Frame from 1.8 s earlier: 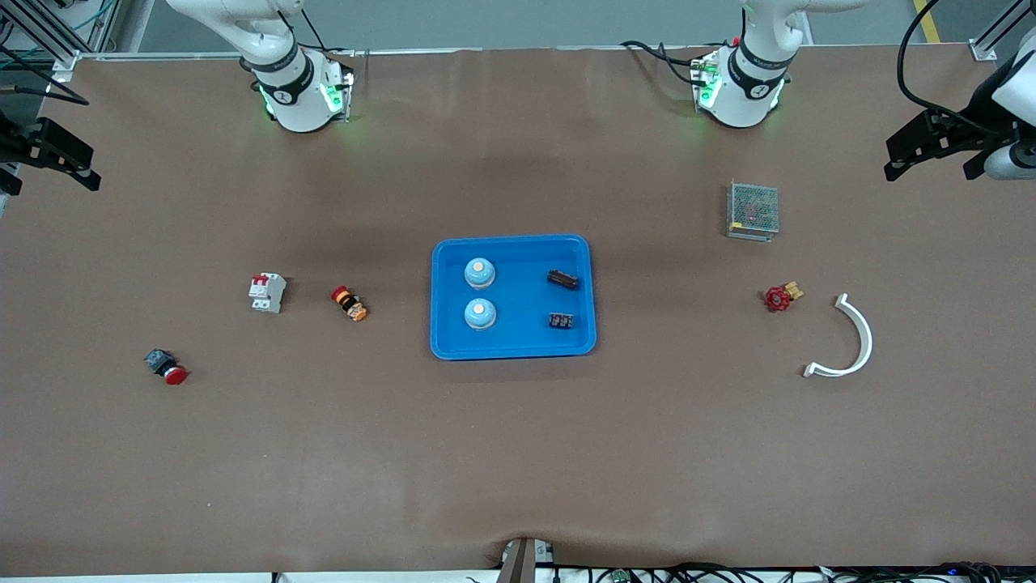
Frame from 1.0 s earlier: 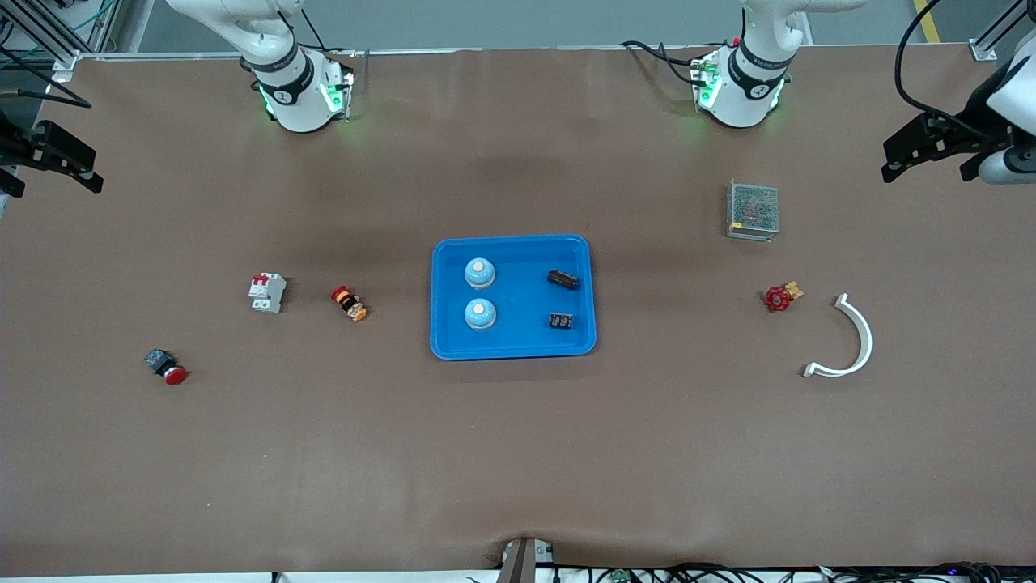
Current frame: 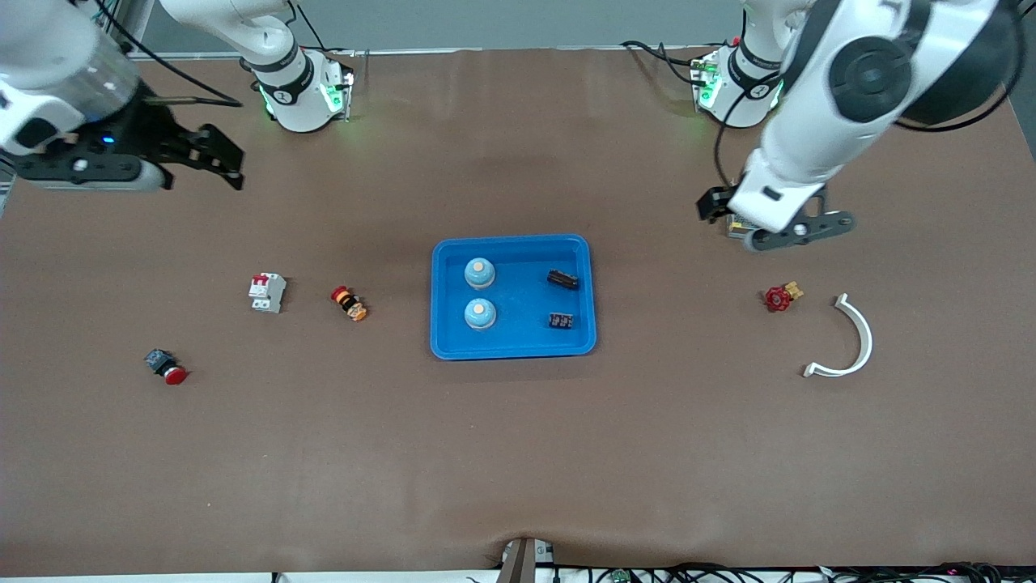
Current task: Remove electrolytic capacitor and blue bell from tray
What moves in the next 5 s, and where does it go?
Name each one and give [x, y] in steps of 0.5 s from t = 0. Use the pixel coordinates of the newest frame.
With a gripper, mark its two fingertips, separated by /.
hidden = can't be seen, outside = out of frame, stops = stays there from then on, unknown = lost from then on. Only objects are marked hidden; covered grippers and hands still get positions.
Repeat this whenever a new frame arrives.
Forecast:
robot's left gripper: [714, 218]/[770, 206] [631, 248]/[674, 224] [577, 273]/[606, 241] [563, 286]/[580, 255] [556, 292]/[569, 264] [557, 286]/[562, 274] [561, 292]/[566, 281] [603, 281]/[610, 269] [654, 273]/[663, 261] [703, 269]/[713, 258] [730, 269]/[740, 258]
robot's right gripper: [173, 184]/[238, 184] [268, 200]/[327, 202] [336, 209]/[391, 213] [386, 228]/[436, 232] [422, 247]/[469, 252] [441, 263]/[485, 267] [456, 269]/[498, 272] [458, 268]/[499, 271] stops

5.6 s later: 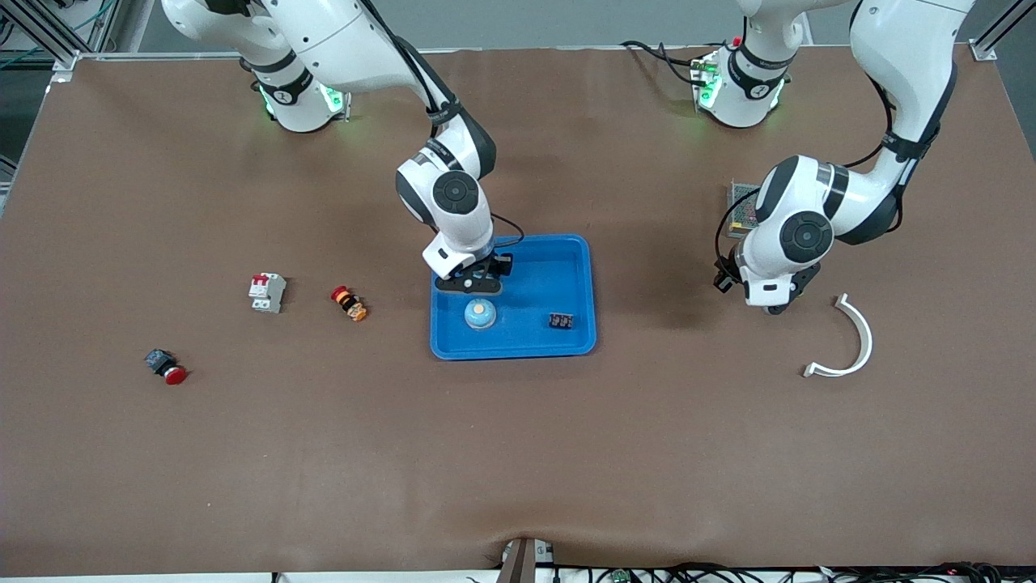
light blue bell: [479, 272] [478, 272] [445, 275] [376, 288] [292, 305] [241, 316] [194, 326] [196, 330] [198, 335] stops
robot's left gripper: [723, 274]/[731, 264] [719, 276]/[727, 266] [717, 277]/[725, 267] [719, 278]/[726, 268] [735, 290]/[756, 260] [713, 305]/[738, 267] [646, 321]/[663, 279] [590, 331]/[600, 292] [564, 335]/[569, 299] [559, 334]/[561, 303] [557, 324]/[558, 307]
robot's right gripper: [469, 276]/[496, 277] [468, 277]/[496, 278] [442, 269]/[473, 270] [363, 283]/[396, 278] [281, 309]/[313, 297] [228, 320]/[259, 304] [177, 336]/[206, 317] [165, 351]/[191, 331] [181, 349]/[206, 330] [186, 346]/[210, 328] [192, 345]/[216, 327]

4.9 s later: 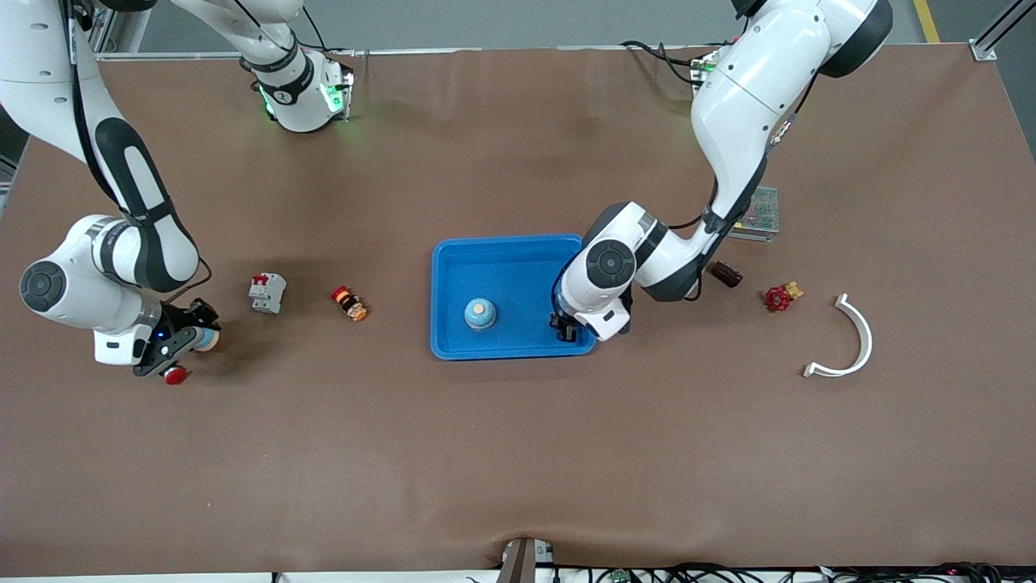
black capacitor with grey stripe: [560, 321] [560, 321] [593, 319] [664, 315] [732, 315] [785, 324] [803, 333] [801, 337] [796, 339] stops
robot's left gripper: [558, 329]/[559, 304] [556, 325]/[557, 310] [588, 326]/[591, 310] [666, 320]/[673, 305] [723, 315]/[732, 301] [789, 326]/[801, 314] [805, 337]/[817, 327] [797, 339]/[808, 329] [793, 342]/[810, 327] [796, 355]/[828, 327] [800, 354]/[837, 325]
robot's right gripper: [190, 346]/[215, 327] [193, 345]/[217, 327] [195, 346]/[219, 328] [199, 348]/[224, 329] [193, 351]/[227, 325] [176, 346]/[213, 320] [183, 325]/[228, 306] [243, 301]/[294, 297] [342, 277]/[393, 284] [395, 291]/[442, 301] [438, 298]/[482, 308]

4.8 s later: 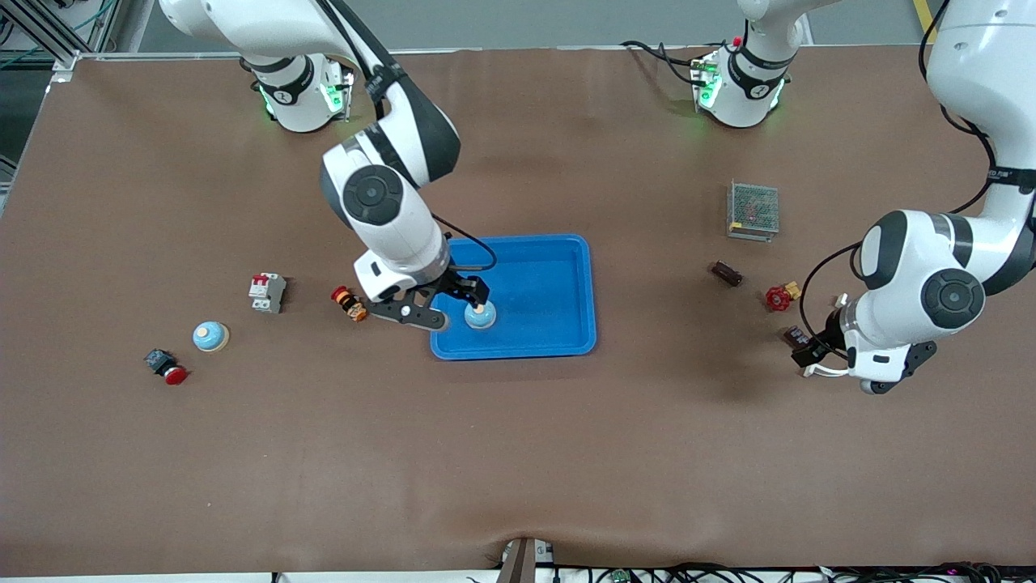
light blue bell: [479, 314] [479, 314] [479, 314] [479, 314] [479, 314] [479, 314] [479, 314] [470, 314] [405, 316] [327, 328] [305, 339]
robot's left gripper: [799, 354]/[833, 326] [810, 351]/[850, 323] [848, 330]/[900, 305] [873, 303]/[933, 281] [883, 256]/[949, 238] [896, 217]/[966, 204] [900, 189]/[971, 178] [898, 185]/[969, 174] [896, 185]/[967, 175] [879, 183]/[949, 176] [871, 178]/[941, 176]
robot's right gripper: [429, 293]/[475, 303] [444, 305]/[486, 315] [457, 304]/[498, 312] [458, 309]/[499, 317] [460, 313]/[499, 321] [461, 313]/[499, 321] [466, 315]/[494, 321] [460, 310]/[489, 316] [390, 307]/[423, 309] [304, 332]/[338, 325] [264, 353]/[296, 342]

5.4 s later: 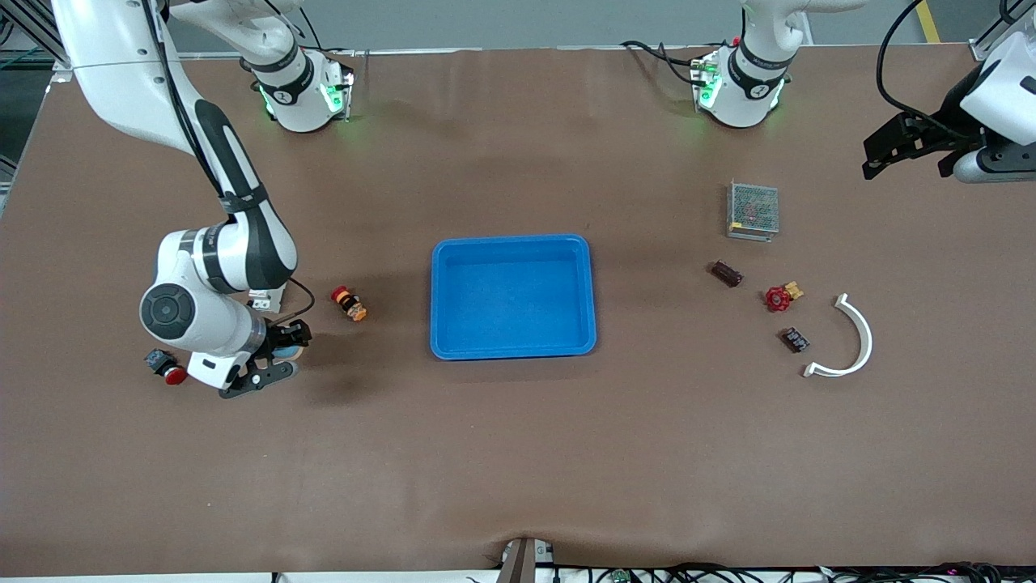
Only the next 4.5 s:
robot's right gripper: [273, 354]/[303, 342] [283, 356]/[312, 345] [289, 358]/[318, 348] [291, 360]/[320, 349] [281, 357]/[321, 342] [255, 327]/[301, 310] [209, 275]/[261, 259] [140, 204]/[203, 191] [53, 163]/[123, 158] [26, 180]/[97, 178]

